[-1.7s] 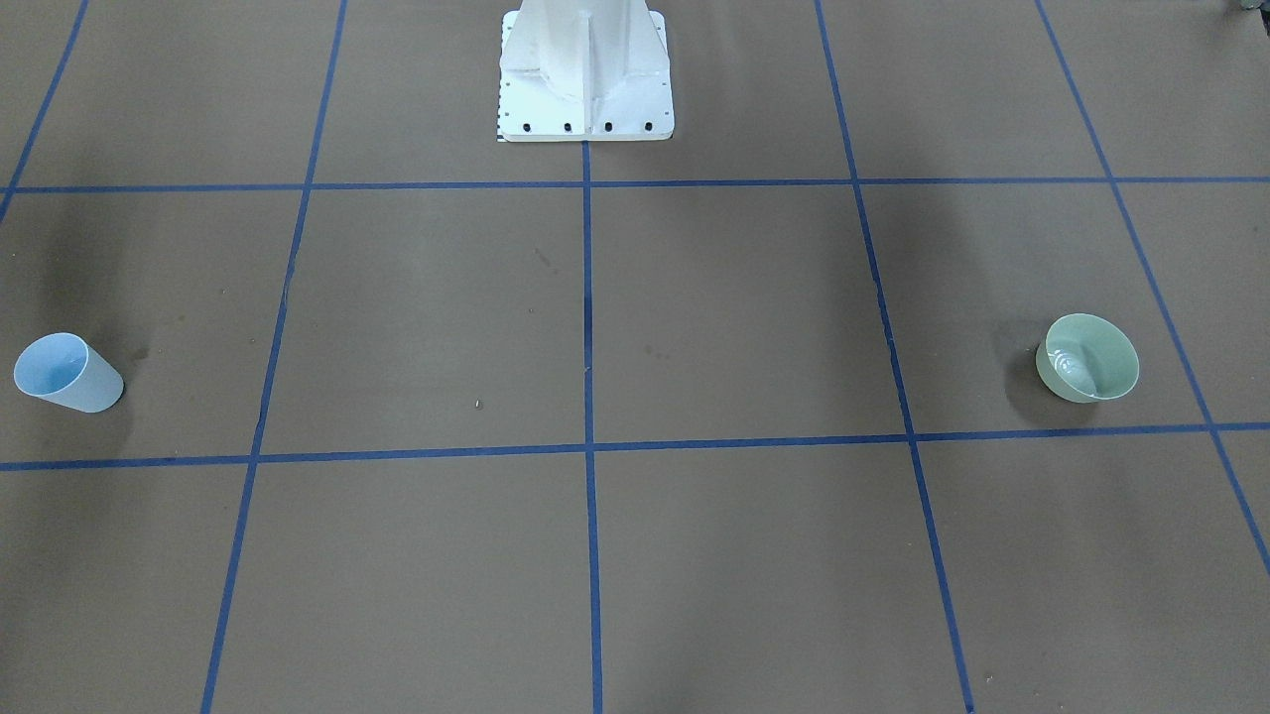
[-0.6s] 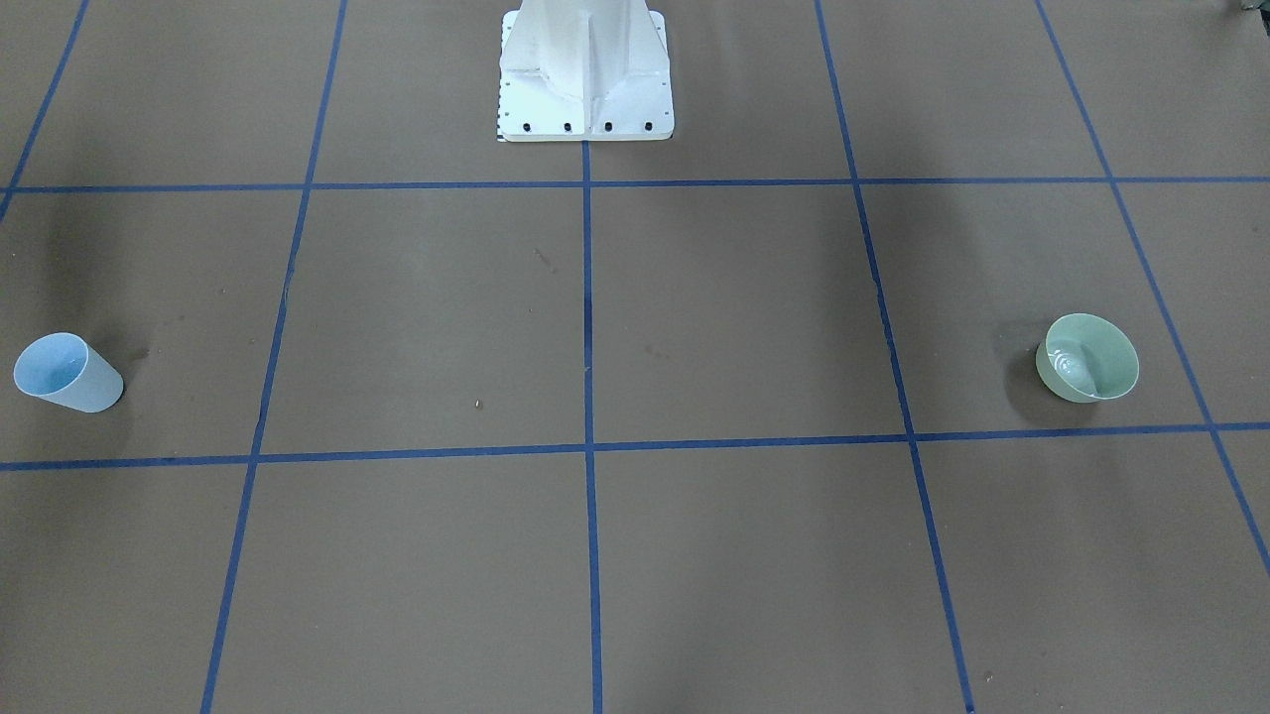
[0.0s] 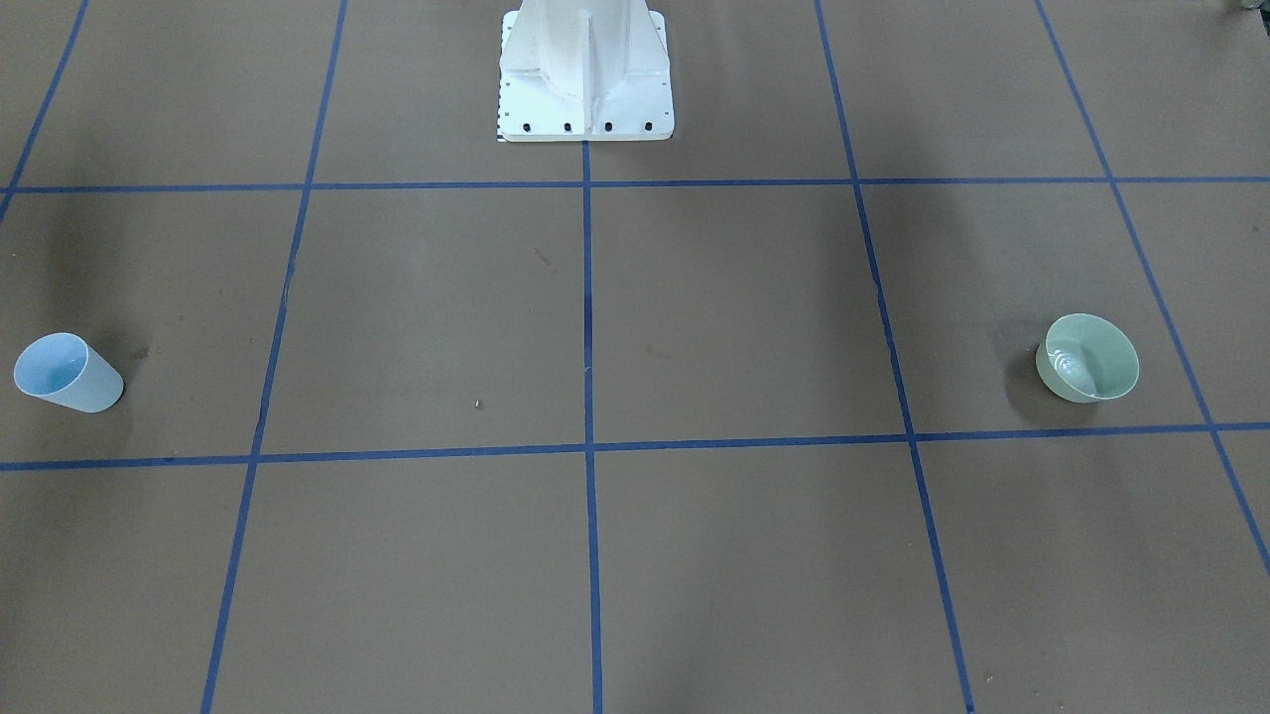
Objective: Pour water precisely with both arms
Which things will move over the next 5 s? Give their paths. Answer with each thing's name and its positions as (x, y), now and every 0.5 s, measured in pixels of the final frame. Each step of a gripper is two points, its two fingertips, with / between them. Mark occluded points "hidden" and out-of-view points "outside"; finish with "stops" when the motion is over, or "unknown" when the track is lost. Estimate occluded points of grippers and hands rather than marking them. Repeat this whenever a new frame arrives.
pale green bowl: (1087, 357) (1087, 357) (1087, 357) (1087, 357) (1086, 357) (1075, 357) (1050, 357) (961, 354) (777, 338) (621, 325) (606, 320)
robot's left gripper: outside outside outside/(1206, 287) (1193, 333)/(1128, 327) (1163, 357)/(1100, 349) (1152, 361)/(1108, 356) (1091, 361)/(1088, 361) (983, 351)/(981, 351) (788, 329)/(786, 329) (662, 321)/(660, 321) (645, 317)/(643, 317)

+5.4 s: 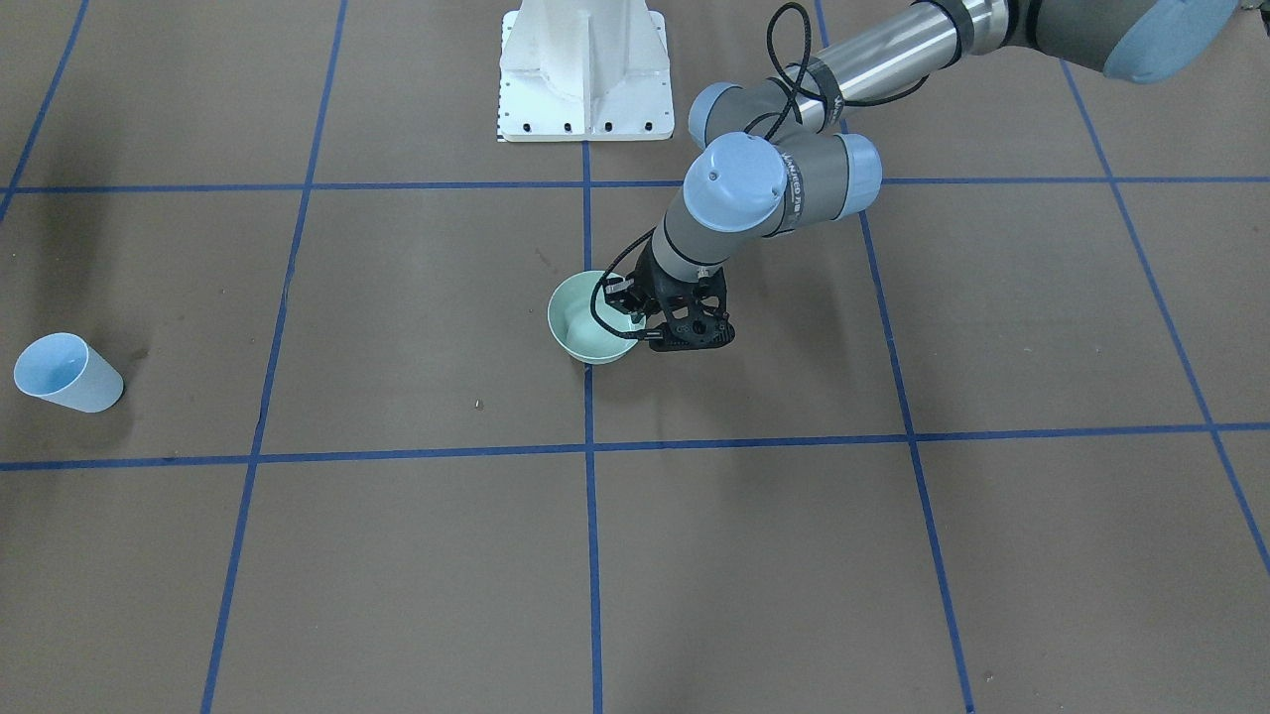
robot's left gripper: (638, 313)/(636, 313) (631, 312)/(630, 312) (631, 311)/(623, 311) (636, 308)/(611, 308) (670, 291)/(610, 291) (740, 260)/(679, 260) (758, 263)/(698, 263) (768, 271)/(708, 271) (773, 275)/(712, 276) stops
robot's right gripper: outside outside outside outside outside (20, 293)/outside (20, 295)/outside (46, 300)/outside (76, 313)/(3, 356) (101, 325)/(31, 368) (104, 340)/(32, 383)

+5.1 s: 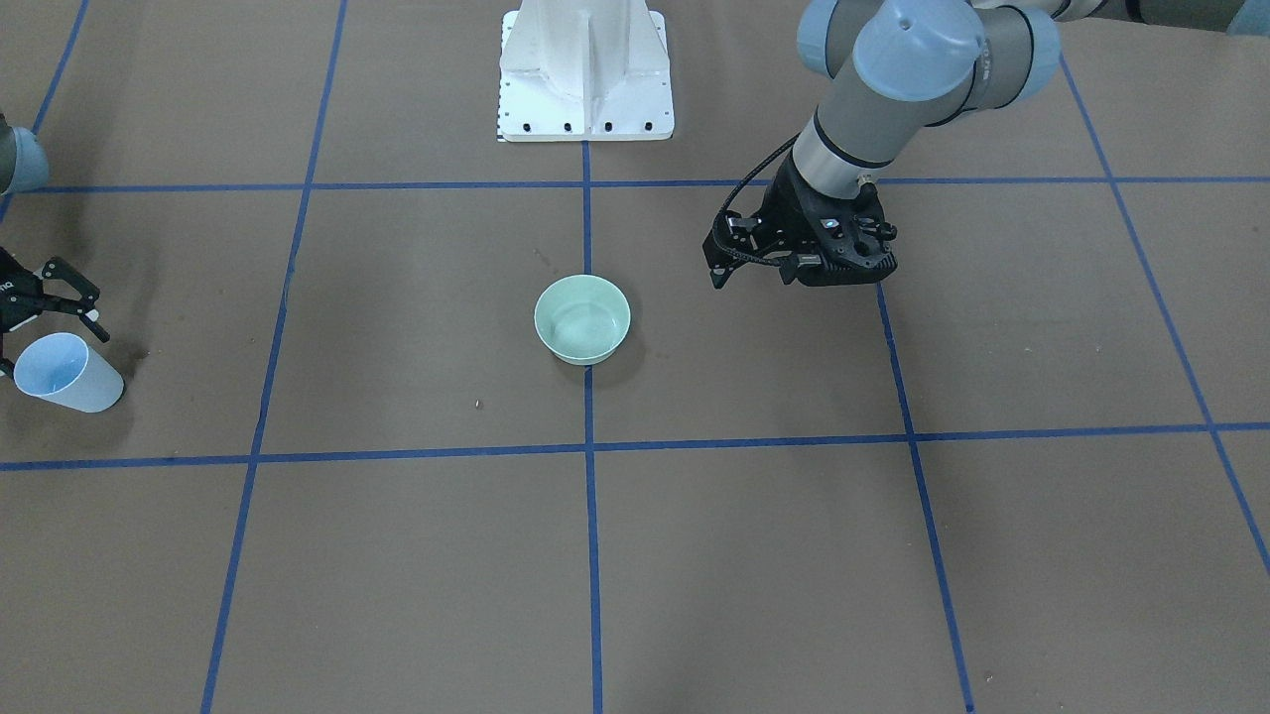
light blue cup: (69, 373) (70, 374) (71, 374) (78, 375) (107, 377) (253, 352) (418, 323) (499, 288) (518, 282) (525, 282) (529, 283)
robot's left gripper: (782, 277)/(719, 280) (784, 278)/(721, 281) (785, 277)/(721, 280) (784, 277)/(720, 279) (791, 279)/(728, 282) (853, 302)/(788, 302) (901, 329)/(835, 330) (939, 350)/(871, 350) (961, 353)/(893, 353) stops
robot's right gripper: (105, 342)/(33, 385) (115, 352)/(44, 395) (115, 360)/(44, 402) (114, 369)/(59, 401) (151, 372)/(95, 406) (283, 370)/(226, 403) (445, 326)/(393, 354) (519, 285)/(472, 309) (551, 282)/(510, 303) (546, 275)/(512, 296) (533, 277)/(506, 298)

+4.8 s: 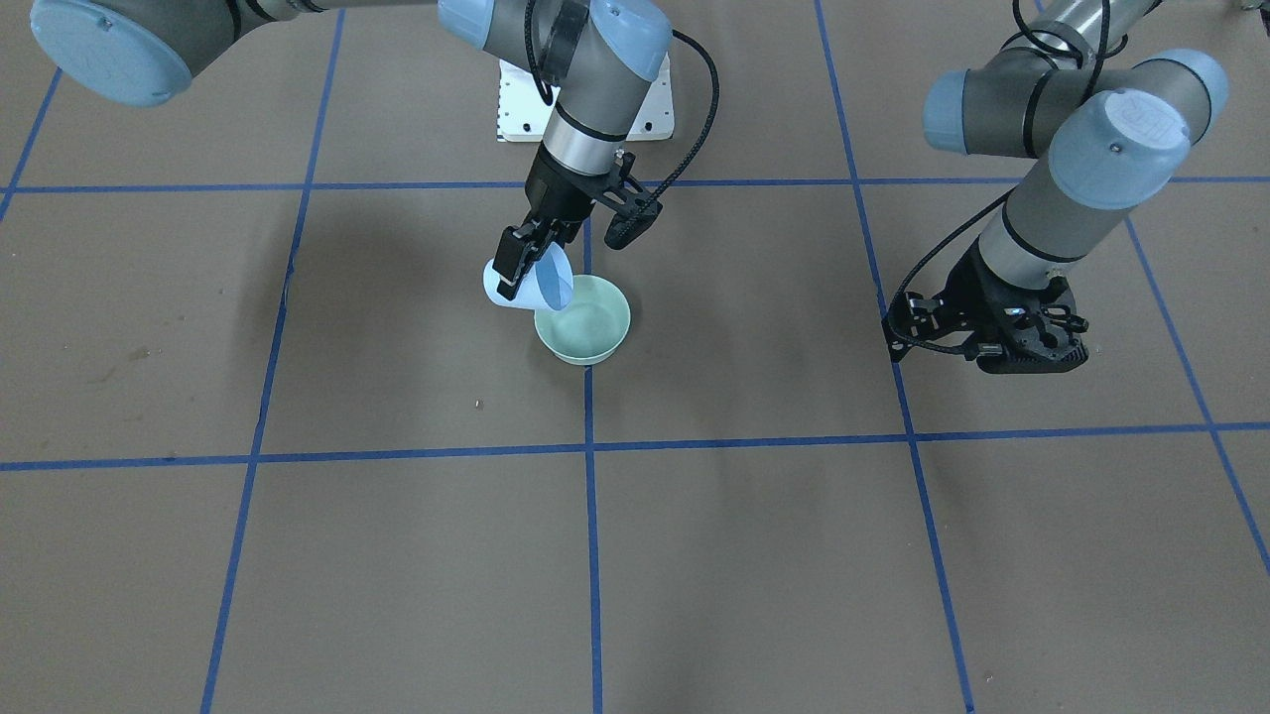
light blue cup: (530, 282) (526, 285) (519, 281) (512, 277) (501, 271) (486, 264) (470, 256) (331, 288) (183, 322) (83, 351) (61, 369)
robot's right gripper: (537, 275)/(507, 296) (529, 281)/(505, 304) (519, 274)/(501, 297) (511, 269)/(495, 291) (517, 266)/(500, 287) (526, 263)/(493, 278) (500, 259)/(449, 274) (368, 296)/(309, 310) (208, 321)/(146, 332) (120, 356)/(62, 368) (94, 380)/(37, 391)

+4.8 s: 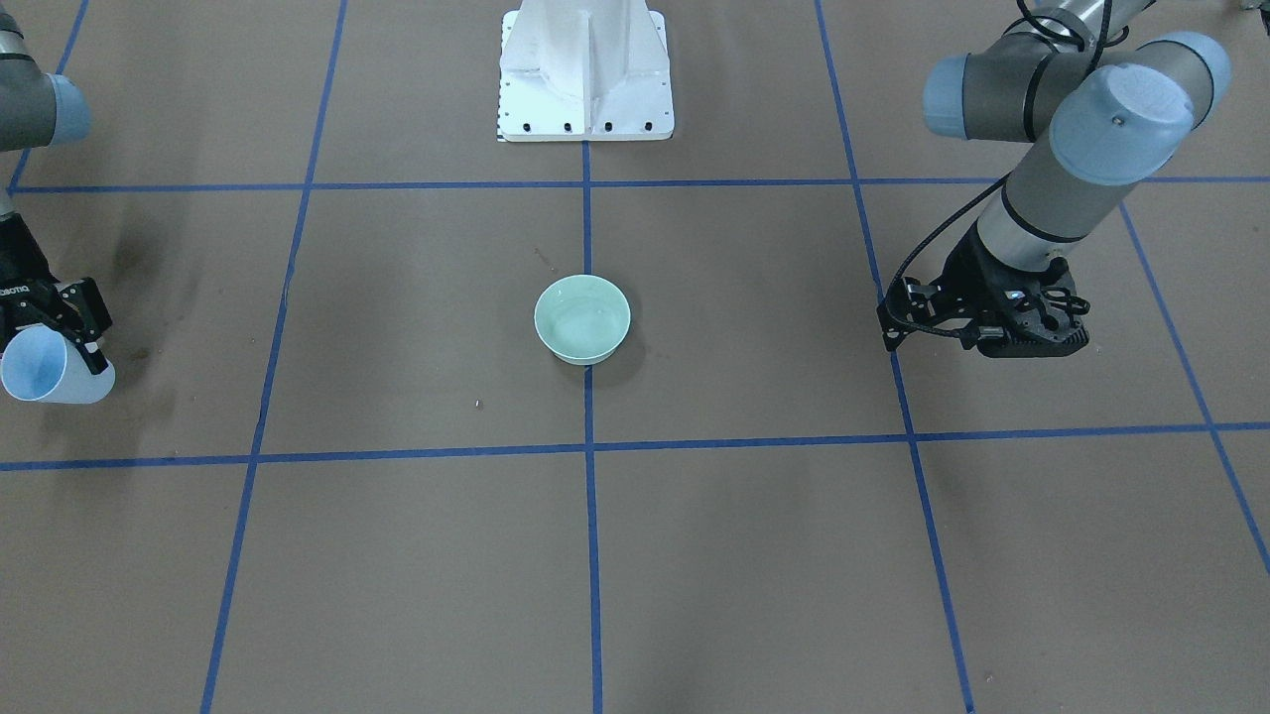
light blue cup: (58, 367) (68, 372) (78, 377) stops
robot's left gripper: (960, 343)/(890, 343) (961, 343)/(890, 343) (961, 343)/(891, 343) (961, 343)/(891, 343) (960, 343)/(890, 343) (960, 342)/(889, 342) (956, 336)/(885, 337) (883, 314)/(814, 316) (752, 287)/(685, 287) (686, 303)/(622, 303) (658, 310)/(601, 310)
robot's right gripper: (100, 371)/(42, 382) (81, 396)/(22, 406) (110, 390)/(52, 401) (124, 384)/(66, 398) (127, 367)/(49, 387) (101, 329)/(26, 351) (94, 296)/(22, 321) (31, 294)/outside outside outside outside

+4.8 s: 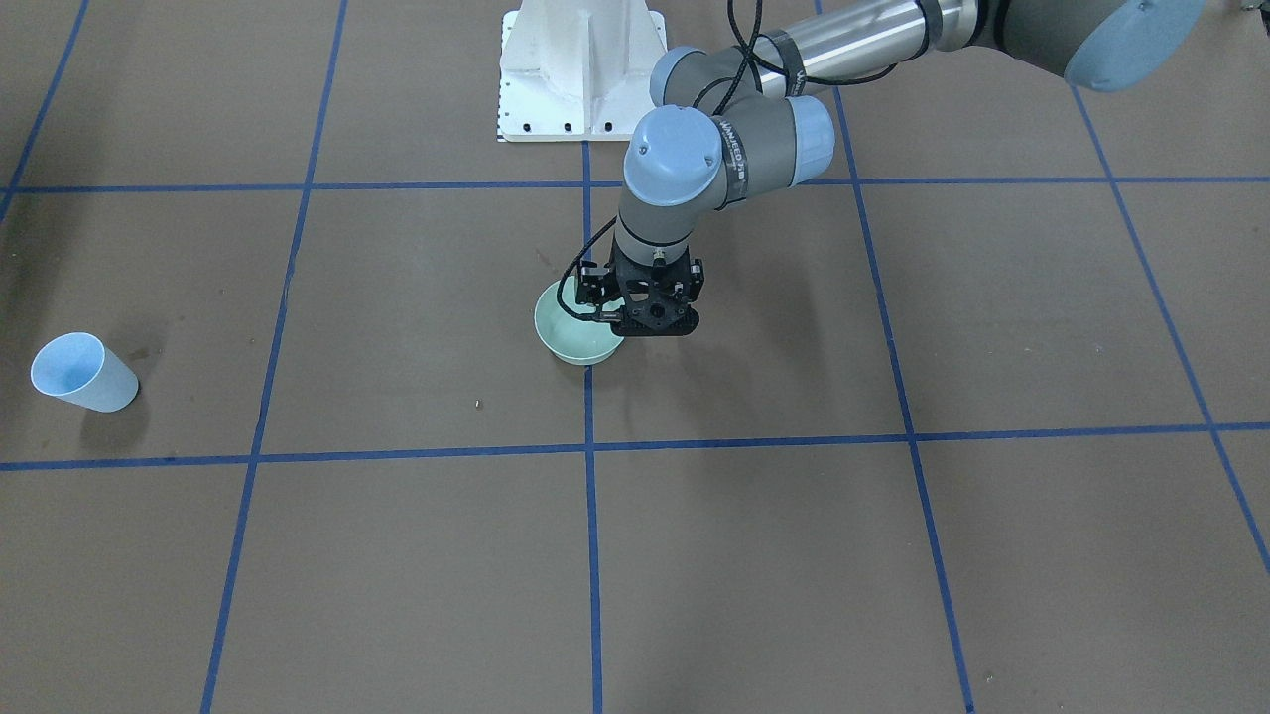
pale green bowl: (581, 319) (580, 322) (580, 325) (698, 318) (827, 315) (928, 317) (1028, 320) (1064, 321) stops
robot's left gripper: (665, 307)/(604, 307) (647, 313)/(609, 314) (628, 314)/(626, 314) (710, 319)/(708, 319) (930, 310)/(928, 310) (1084, 313)/(1083, 313) (1106, 315)/(1104, 314) (1141, 319)/(1089, 307) (1263, 323)/(1189, 309) outside/(1253, 289) outside/(1265, 285)

